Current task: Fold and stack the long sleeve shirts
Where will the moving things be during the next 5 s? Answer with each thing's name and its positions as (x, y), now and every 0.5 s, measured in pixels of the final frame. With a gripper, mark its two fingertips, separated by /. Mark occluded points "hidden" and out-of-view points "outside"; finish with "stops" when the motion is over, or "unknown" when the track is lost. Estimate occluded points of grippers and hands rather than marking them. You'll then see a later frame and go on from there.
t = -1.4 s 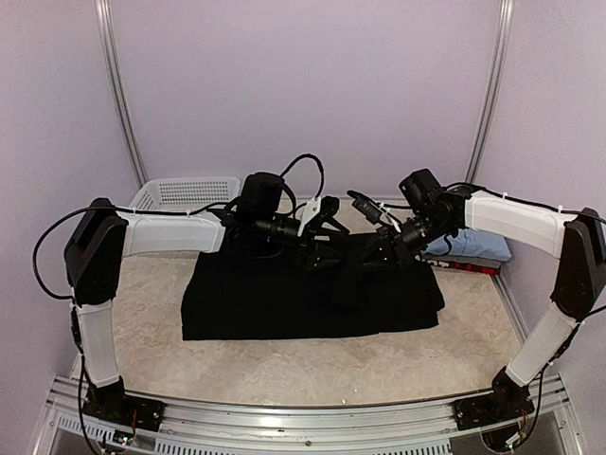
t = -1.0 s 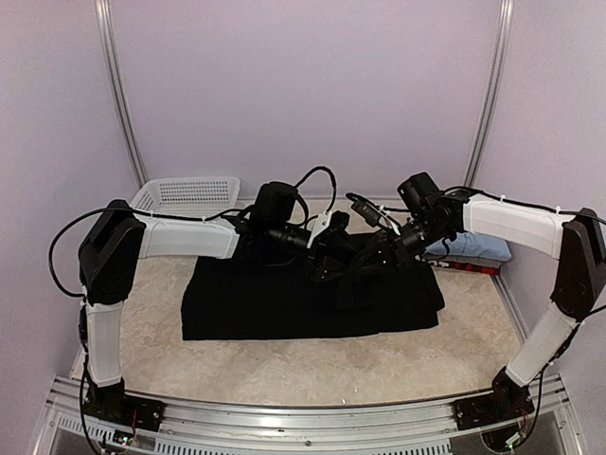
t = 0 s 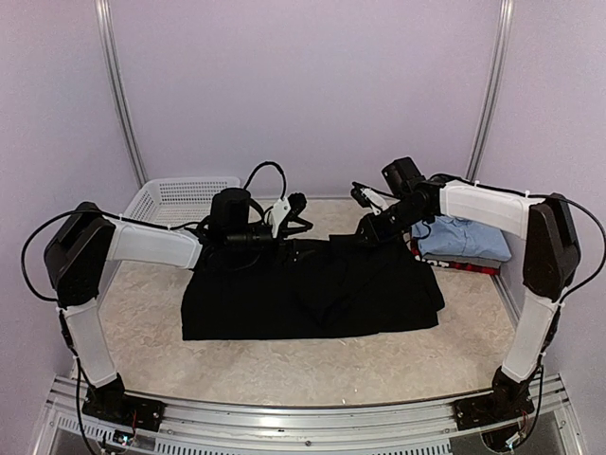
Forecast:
black long sleeve shirt: (309, 287) (309, 287) (309, 287) (309, 287) (310, 286) (316, 278) (317, 273) (315, 277) (312, 283) stops
robot's left gripper: (312, 228)/(321, 249) (287, 250)/(300, 268) (271, 244)/(289, 259) (265, 243)/(283, 258) (257, 237)/(277, 252) (254, 231)/(274, 246) (258, 235)/(276, 250) (277, 216)/(293, 232) (319, 204)/(332, 222) (328, 214)/(341, 230) (343, 208)/(348, 222)
robot's right gripper: (354, 243)/(361, 241) (346, 300)/(364, 299) (326, 300)/(345, 304) (322, 296)/(337, 299) (350, 226)/(350, 226) (385, 167)/(385, 167) (375, 161)/(375, 161) (368, 171)/(368, 171) (360, 219)/(360, 218) (359, 214)/(359, 214) (359, 220)/(359, 220)

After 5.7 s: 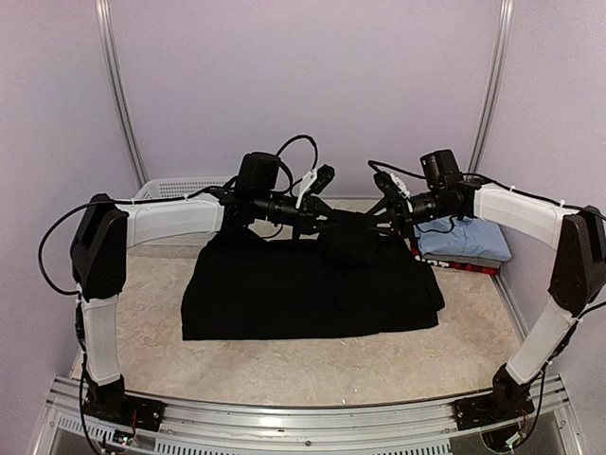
robot's left gripper: (343, 223)/(343, 223) (321, 240)/(321, 240) (296, 286)/(296, 286) (271, 282)/(271, 283) (262, 269)/(262, 279) (225, 236)/(244, 263) (196, 250)/(220, 248) (173, 254)/(197, 243) (184, 297)/(204, 284) (209, 293)/(225, 286) (216, 288)/(232, 284)
robot's right gripper: (361, 228)/(360, 222) (363, 241)/(366, 225) (349, 256)/(353, 243) (348, 259)/(354, 247) (348, 266)/(356, 255) (319, 296)/(329, 286) (278, 297)/(291, 287) (236, 303)/(247, 293) (246, 307)/(256, 296) (278, 312)/(290, 301) (284, 316)/(297, 305)

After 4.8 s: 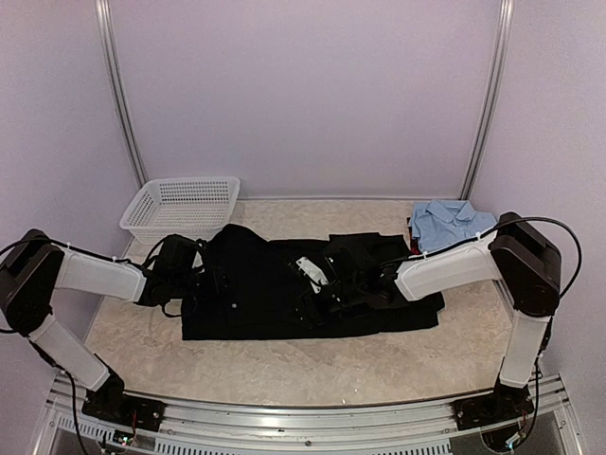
robot's left gripper: (217, 288)/(233, 283) (221, 290)/(233, 287) (227, 291)/(234, 290) (228, 291)/(234, 290) (229, 286)/(229, 286) (216, 279)/(216, 279) (217, 281)/(217, 281) (210, 282)/(210, 282) (190, 293)/(202, 290) (212, 279)/(233, 275) (224, 313)/(245, 312)
robot's right gripper: (283, 316)/(295, 305) (285, 318)/(298, 307) (286, 317)/(298, 307) (302, 300)/(318, 290) (338, 269)/(362, 259) (372, 265)/(405, 250) (371, 294)/(400, 275) (370, 298)/(398, 279) (367, 288)/(397, 268) (382, 298)/(412, 284) (384, 314)/(413, 307)

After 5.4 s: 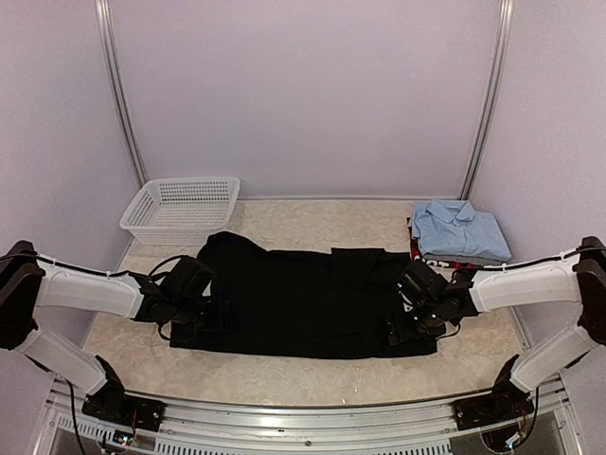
black long sleeve shirt: (304, 301) (303, 318) (303, 318) (303, 318) (303, 318) (304, 315) stops
robot's left gripper: (216, 323)/(237, 320) (205, 321)/(234, 321) (276, 266)/(302, 267) (321, 286)/(342, 290) (339, 293)/(346, 295) (353, 278)/(353, 278) (364, 236)/(364, 236) (372, 244)/(372, 244) (373, 252)/(373, 252) (370, 251)/(370, 251) (360, 237)/(360, 237)
robot's right gripper: (385, 337)/(415, 331) (386, 353)/(423, 341) (379, 276)/(414, 270) (382, 275)/(414, 270) (382, 282)/(413, 276) (386, 280)/(419, 274) (382, 260)/(412, 252) (382, 241)/(408, 239) (380, 238)/(393, 243) (384, 247)/(398, 252) (401, 249)/(419, 240)

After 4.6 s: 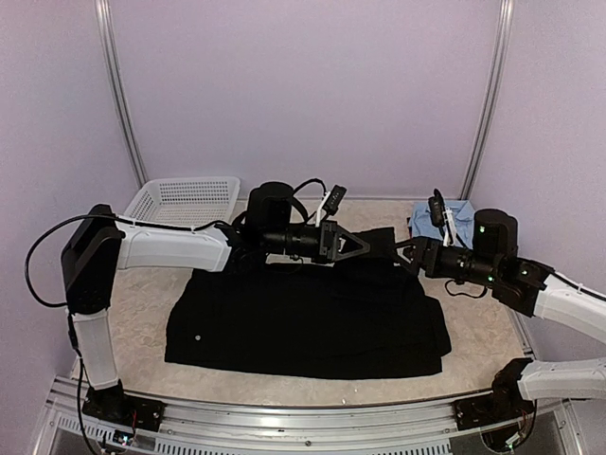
black long sleeve shirt: (307, 313) (306, 313) (307, 314) (307, 314) (306, 315) (309, 312) (316, 305) (321, 302) (323, 300) stops
robot's left gripper: (368, 248)/(368, 248) (362, 239)/(362, 239) (367, 241)/(367, 241) (368, 244)/(368, 244) (370, 249)/(370, 249) (312, 248)/(323, 232) (242, 233)/(264, 236) (246, 245)/(259, 264) (246, 242)/(253, 261) (249, 250)/(253, 266) (249, 259)/(250, 265)
robot's right gripper: (389, 248)/(404, 251) (399, 247)/(419, 235) (377, 258)/(400, 237) (374, 256)/(395, 234) (377, 251)/(382, 245) (394, 236)/(394, 236) (423, 202)/(423, 202) (446, 191)/(446, 191) (454, 191)/(454, 191) (462, 186)/(462, 186) (463, 189)/(463, 189)

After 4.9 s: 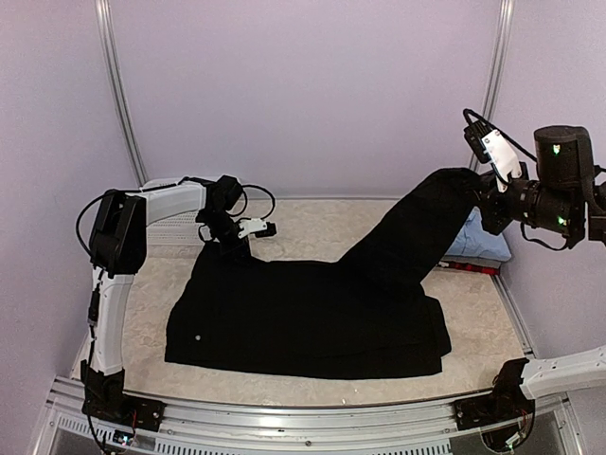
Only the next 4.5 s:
black long sleeve shirt: (325, 299) (326, 298) (330, 302) (334, 306) (340, 307) (342, 307) (343, 307) (341, 309) (339, 313) (329, 317)
robot's left gripper: (249, 258)/(250, 266) (251, 260)/(251, 260) (252, 260)/(252, 260) (242, 292)/(243, 293) (235, 296)/(236, 299) (216, 292)/(219, 299) (209, 301)/(209, 301) (204, 306)/(204, 306) (202, 310)/(203, 313) (211, 302)/(214, 309)
robot's right gripper: (463, 187)/(463, 187) (468, 185)/(468, 185) (472, 198)/(472, 198) (488, 209)/(488, 209) (495, 222)/(495, 222) (500, 225)/(500, 225) (501, 223)/(501, 223) (493, 233)/(493, 233) (487, 262)/(487, 262) (470, 274)/(470, 274)

